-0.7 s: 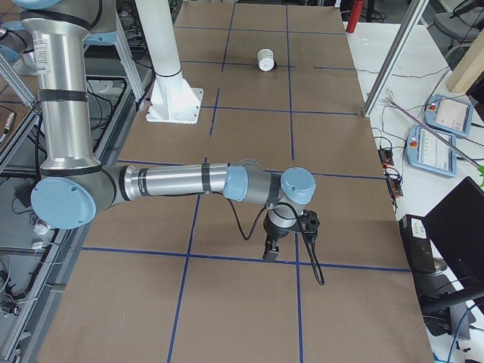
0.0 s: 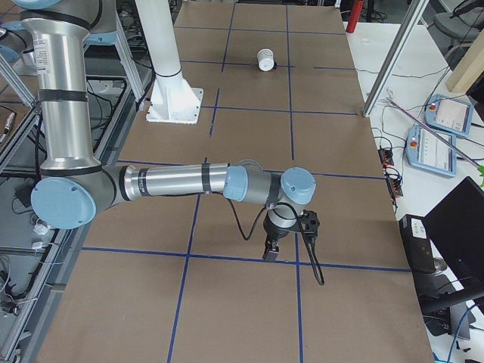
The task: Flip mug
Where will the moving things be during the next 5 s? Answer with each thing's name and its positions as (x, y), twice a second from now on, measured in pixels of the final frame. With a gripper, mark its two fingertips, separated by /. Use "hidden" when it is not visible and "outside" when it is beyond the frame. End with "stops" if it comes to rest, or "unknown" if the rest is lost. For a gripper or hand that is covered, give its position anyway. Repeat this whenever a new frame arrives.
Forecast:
white mug: (266, 60) (266, 60) (266, 60) (266, 60) (266, 60) (266, 60) (266, 60) (267, 60) (269, 63) (270, 66) (272, 71)
left gripper: outside outside (280, 12)/(280, 11) (277, 31)/(277, 28) (273, 37)/(273, 35) (269, 43)/(268, 41) (266, 49)/(266, 47) (268, 53)/(267, 51) (270, 56)/(269, 54) (273, 61)/(272, 59) (276, 68)/(276, 66)

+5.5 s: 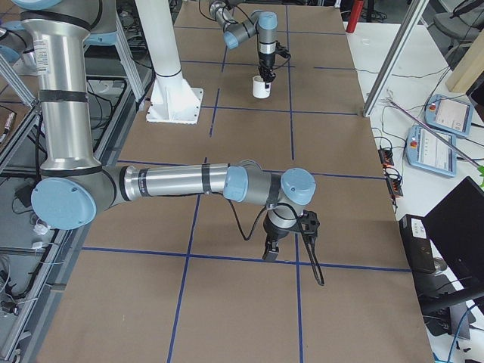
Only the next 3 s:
white mug: (262, 87) (259, 94) (256, 100) stops
left gripper: (267, 88)/(267, 86) (264, 92)/(265, 90) (262, 96)/(263, 94) (268, 75)/(269, 72) outside outside outside

